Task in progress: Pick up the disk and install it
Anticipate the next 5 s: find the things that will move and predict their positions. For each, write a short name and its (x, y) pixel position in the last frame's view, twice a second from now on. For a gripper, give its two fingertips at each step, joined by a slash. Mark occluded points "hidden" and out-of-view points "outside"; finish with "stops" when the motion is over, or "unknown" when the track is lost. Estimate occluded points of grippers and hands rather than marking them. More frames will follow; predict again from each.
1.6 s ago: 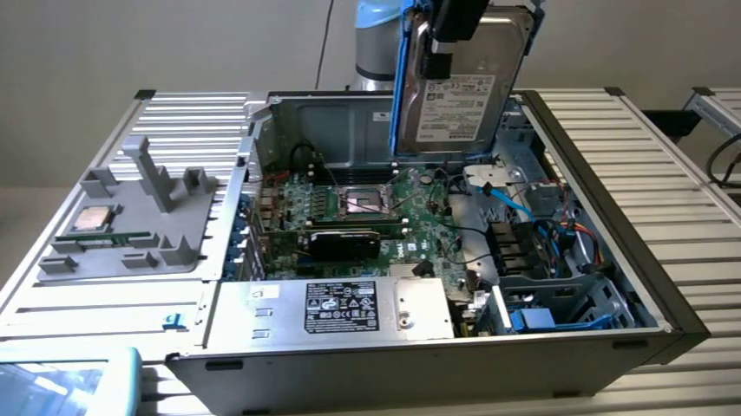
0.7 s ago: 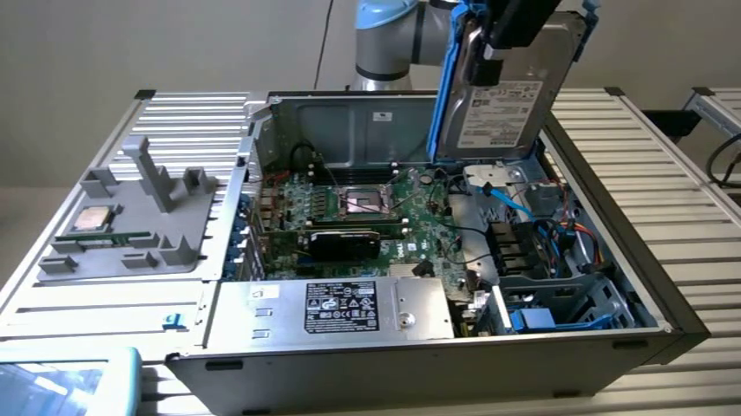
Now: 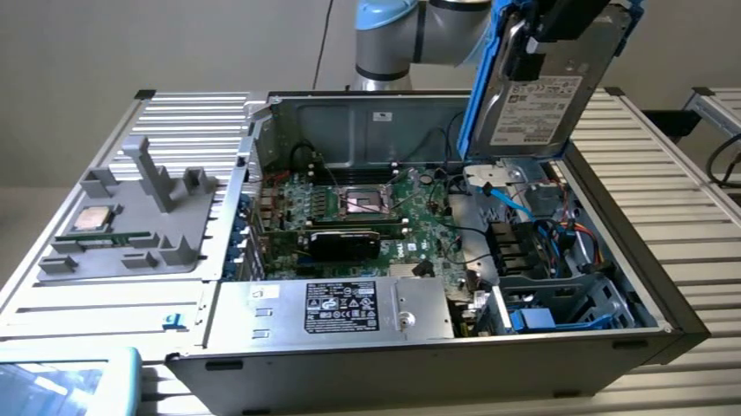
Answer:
hard disk in blue caddy: (544, 79) (563, 78) (580, 80) (594, 87) (608, 95) (622, 102) (637, 112) (651, 123) (661, 137) (660, 150) (657, 162)
gripper: (509, 61)/(520, 77) (529, 56)/(542, 72) (543, 56)/(558, 73) (557, 59)/(573, 78) (571, 68)/(589, 87) (585, 77)/(604, 99) (599, 87)/(621, 110) (611, 97)/(634, 121) (620, 111)/(644, 137) (618, 124)/(641, 150) (615, 136)/(638, 163)

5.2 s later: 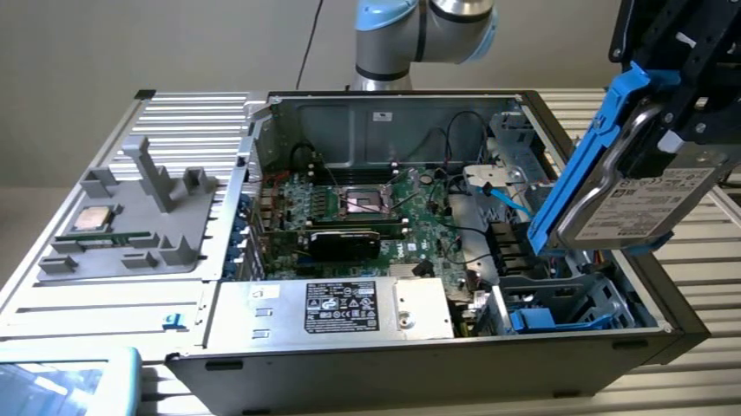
hard disk in blue caddy: (656, 166) (655, 177) (655, 177) (655, 178) (655, 178) (655, 178) (651, 181) (645, 185) (640, 192) (634, 200) (628, 210)
gripper: (615, 140)/(638, 168) (615, 149)/(638, 178) (615, 151)/(638, 179) (615, 151)/(638, 179) (615, 151)/(638, 179) (615, 151)/(638, 179) (613, 153)/(635, 181) (606, 157)/(627, 185) (603, 163)/(624, 191) (597, 173)/(617, 201) (592, 183)/(612, 212)

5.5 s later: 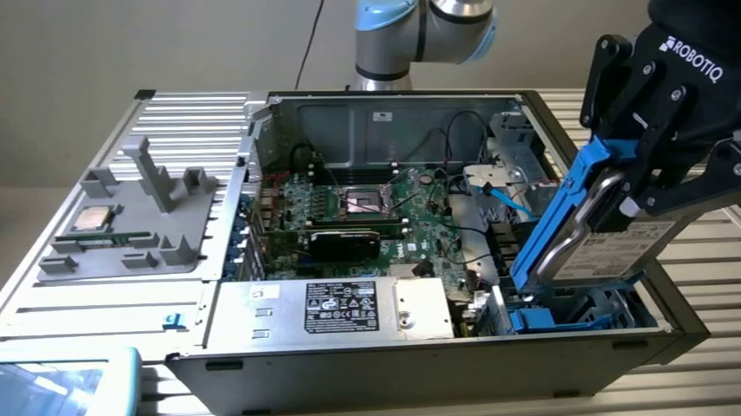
hard disk in blue caddy: (619, 221) (614, 229) (610, 236) (605, 239) (603, 241) (603, 242) (602, 243) stops
gripper: (588, 194)/(607, 222) (584, 205)/(602, 233) (579, 213)/(596, 241) (574, 215)/(591, 243) (573, 215)/(590, 243) (574, 216)/(590, 244) (572, 217)/(589, 245) (570, 216)/(586, 244) stops

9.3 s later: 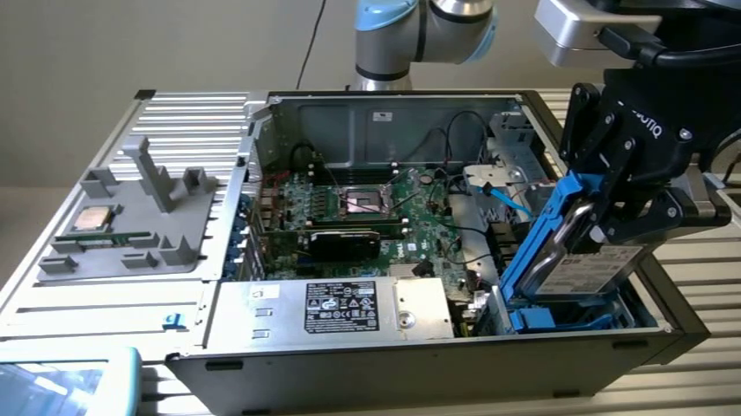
hard disk in blue caddy: (594, 243) (595, 241) (596, 239) (598, 237) (603, 230) (608, 225) stops
gripper: (568, 217)/(582, 244) (569, 216)/(583, 243) (571, 213)/(586, 240) (572, 212)/(587, 238) (576, 205)/(592, 231) (581, 199)/(597, 226) stops

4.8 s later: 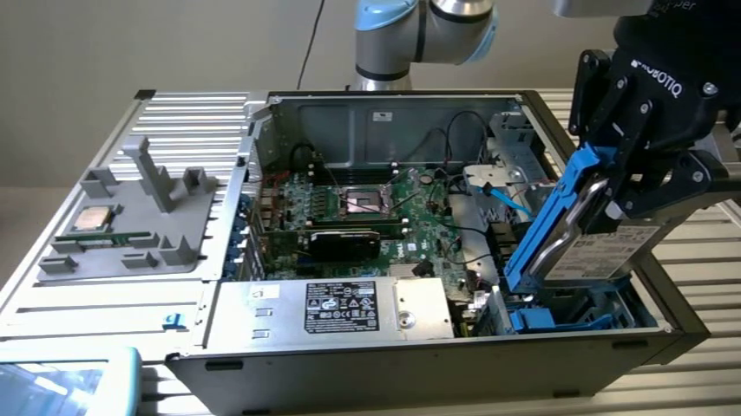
hard disk in blue caddy: (609, 221) (608, 222) (606, 223) (605, 226) (604, 229) (603, 233) (602, 237) (601, 240) (598, 241) stops
gripper: (580, 197)/(597, 224) (580, 199)/(597, 226) (579, 201)/(595, 228) (578, 201)/(595, 228) (578, 201)/(595, 228) (579, 204)/(596, 231) (577, 210)/(594, 237) (574, 217)/(590, 244) (572, 219)/(589, 245) (570, 213)/(586, 239) (570, 212)/(586, 238)

